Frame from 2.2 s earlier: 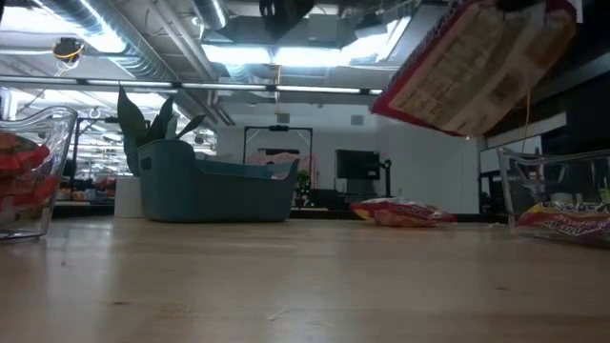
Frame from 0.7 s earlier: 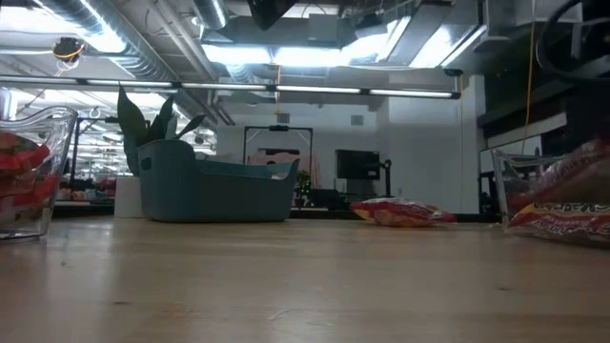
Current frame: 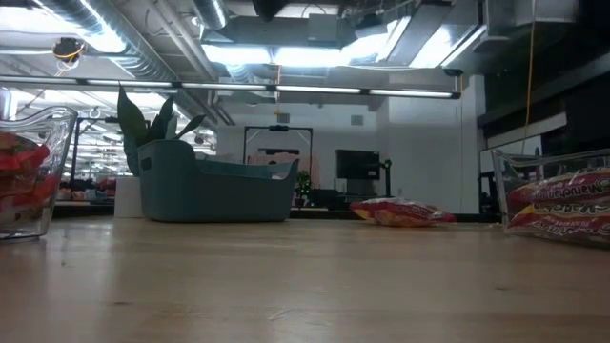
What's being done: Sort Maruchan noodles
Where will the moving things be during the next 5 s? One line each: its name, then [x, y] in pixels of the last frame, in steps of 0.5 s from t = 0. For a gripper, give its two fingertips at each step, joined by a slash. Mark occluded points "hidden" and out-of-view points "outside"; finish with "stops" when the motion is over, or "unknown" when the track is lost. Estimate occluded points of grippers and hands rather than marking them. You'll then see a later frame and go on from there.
roast beef Maruchan ramen packet: [402, 212] [402, 212] [402, 212] [402, 212] [409, 212] [407, 200] [417, 148] [498, 68] [571, 72] [598, 99] [596, 116]
right gripper: outside [385, 109]/[392, 102] [368, 187]/[377, 183] [372, 203]/[383, 199] [376, 228]/[386, 218] [391, 203]/[384, 198] [393, 115]/[401, 113] outside outside outside outside

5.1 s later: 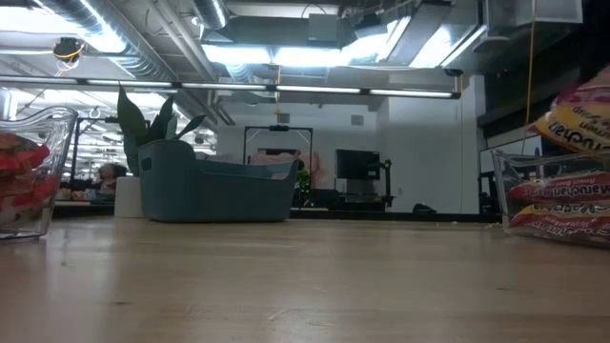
roast beef Maruchan ramen packet: [596, 119] [588, 124] [577, 132] [566, 139] [559, 145] [565, 148] [571, 146] [576, 142] [581, 139] [581, 141] [570, 137]
right gripper: outside outside outside [568, 97]/[576, 94] [544, 83]/[552, 81] [561, 127]/[569, 125] [562, 134]/[570, 131] [558, 129]/[566, 127] [555, 124]/[563, 123] [559, 118]/[567, 116] [545, 108]/[553, 106]

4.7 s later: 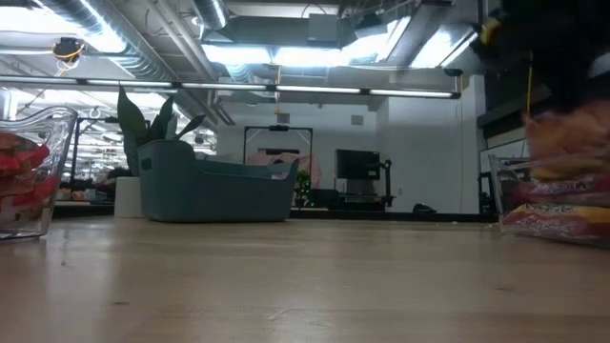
roast beef Maruchan ramen packet: [581, 141] [563, 135] [563, 146] [561, 151] [556, 149] [552, 147] [561, 150] [550, 152] stops
right gripper: [560, 115]/[569, 113] [534, 103]/[543, 101] [545, 115]/[553, 113] [535, 110]/[543, 108] [506, 91]/[513, 89] [472, 83]/[479, 81] [540, 118]/[549, 116] [522, 112]/[530, 111] outside outside outside

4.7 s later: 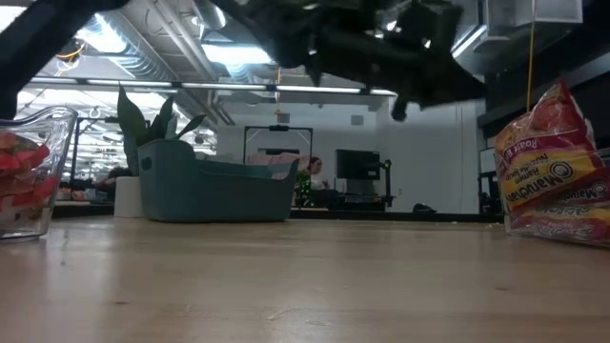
roast beef Maruchan ramen packet: [550, 152] [549, 158] [548, 164] [546, 169] [545, 173] [543, 177] [553, 172] [572, 160] [590, 148] [593, 159] [592, 169]
left gripper: [483, 88]/[486, 93] [487, 70]/[490, 76] [491, 53]/[493, 58] outside outside outside outside outside outside outside outside
right gripper: outside outside [581, 17]/[596, 19] [570, 42]/[587, 43] [550, 84]/[573, 83] [530, 125]/[559, 122] [537, 134]/[565, 131] [560, 120]/[584, 118] [584, 106]/[604, 105] outside outside

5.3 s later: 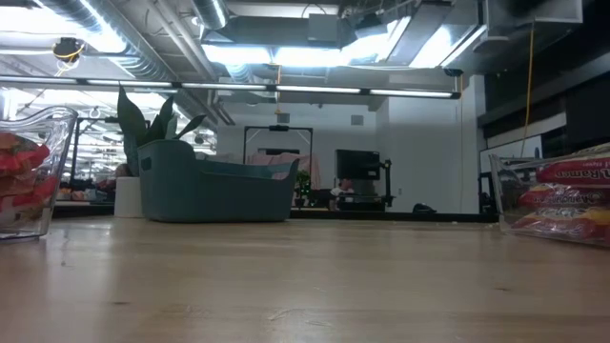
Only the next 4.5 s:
left gripper: outside outside outside outside [89, 100]/[101, 92] [88, 114]/[102, 106] stops
right gripper: outside outside outside outside [539, 84]/[550, 95] [536, 99]/[547, 111] stops

